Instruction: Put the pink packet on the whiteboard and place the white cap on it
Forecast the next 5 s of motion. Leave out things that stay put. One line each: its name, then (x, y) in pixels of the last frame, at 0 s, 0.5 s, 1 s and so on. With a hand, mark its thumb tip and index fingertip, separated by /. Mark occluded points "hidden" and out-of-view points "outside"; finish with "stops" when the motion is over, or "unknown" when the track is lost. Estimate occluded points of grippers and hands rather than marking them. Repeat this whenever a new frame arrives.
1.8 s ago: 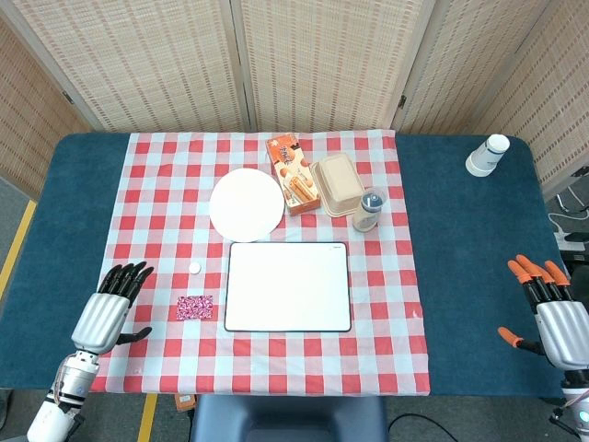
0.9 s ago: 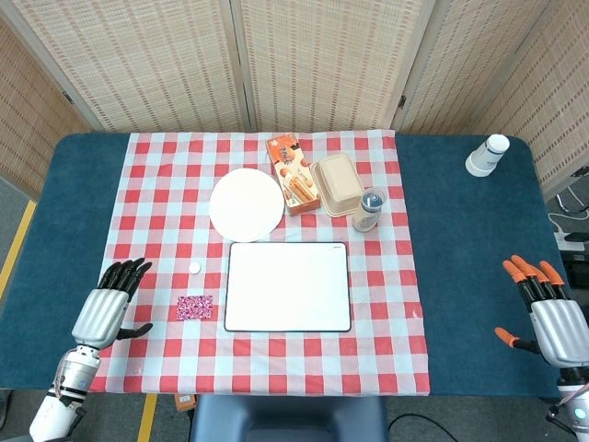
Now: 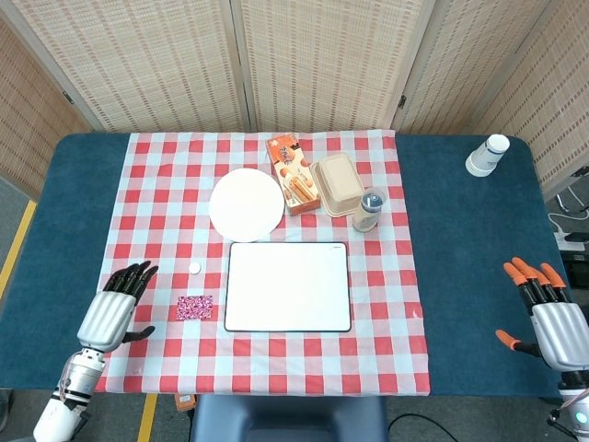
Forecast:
left robot hand: (154, 328)/(157, 267) (170, 347)/(185, 300) (186, 332)/(193, 290) (194, 327)/(198, 291) (195, 328)/(199, 296) (194, 329)/(200, 296) (195, 326)/(200, 293) (194, 324)/(201, 292) stops

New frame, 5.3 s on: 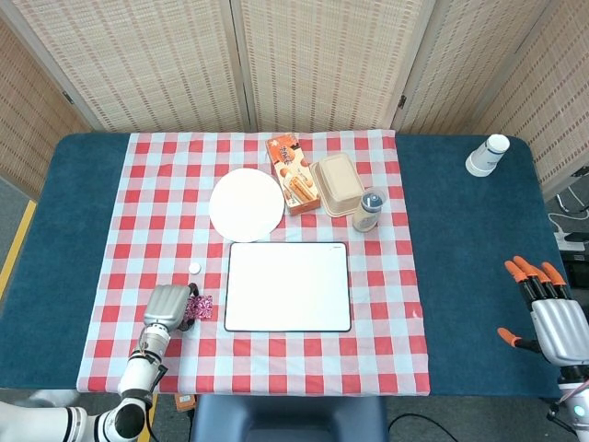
pink patterned packet: (194, 308) (201, 304) (224, 303) (252, 299) (275, 293) (288, 281) (283, 280) stops
left robot hand: (192, 320)/(196, 295) (197, 318)/(202, 291) (218, 317)/(227, 289) (245, 314)/(254, 284) (270, 307)/(278, 277) (282, 296)/(292, 265) (280, 289)/(290, 253) (248, 278)/(254, 246) (212, 270)/(220, 244) (204, 271)/(209, 245) (194, 275)/(199, 251)
right robot hand: (499, 330)/(506, 262) (500, 329)/(508, 262) (501, 329)/(510, 262) (504, 329)/(514, 262) (507, 328)/(520, 261) (507, 330)/(520, 262) (505, 331)/(516, 262) (501, 331)/(509, 263) stops

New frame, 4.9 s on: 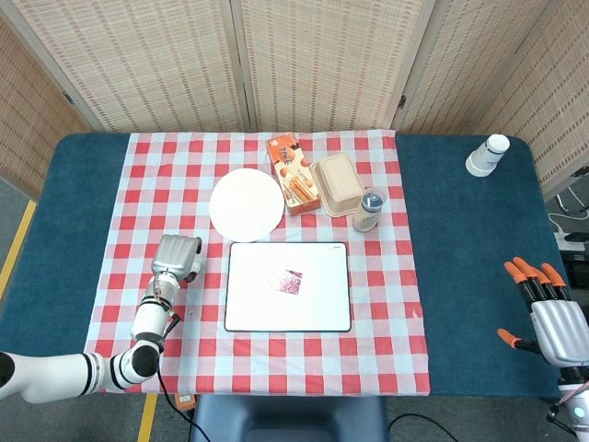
small white cap: (194, 268) (194, 268) (194, 268) (194, 268) (194, 268) (194, 268) (195, 268) (198, 266) (222, 268) (262, 273) (287, 277)
left robot hand: (194, 274)/(199, 250) (194, 276)/(198, 253) (195, 278)/(198, 256) (192, 277)/(195, 256) (193, 278)/(196, 258) (192, 278)/(195, 260) (193, 276)/(196, 261) (196, 274)/(199, 259) (220, 276)/(224, 261) (260, 281)/(265, 264) (285, 286)/(290, 269)
right robot hand: (499, 331)/(506, 263) (499, 331)/(506, 263) (500, 330)/(507, 263) (501, 330)/(509, 262) (501, 330)/(509, 262) (501, 330)/(509, 262) (502, 329)/(510, 262) (502, 329)/(511, 262) (502, 330)/(512, 262) (507, 330)/(519, 262) (508, 330)/(520, 262)

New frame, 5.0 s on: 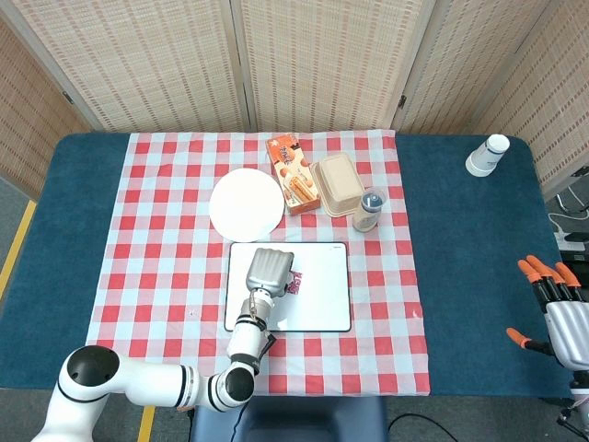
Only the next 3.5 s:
left robot hand: (285, 286)/(290, 269) (291, 289)/(294, 272) (291, 289)/(294, 272) (287, 288)/(291, 265) (274, 281)/(279, 245) (237, 262)/(244, 220) (161, 298)/(168, 241) (148, 335)/(156, 275)
right robot hand: (508, 330)/(520, 262) (506, 330)/(518, 262) (507, 329)/(519, 262) (506, 329)/(518, 262) (506, 330)/(516, 262) (503, 332)/(513, 264) (502, 332)/(511, 264) (500, 333)/(507, 265)

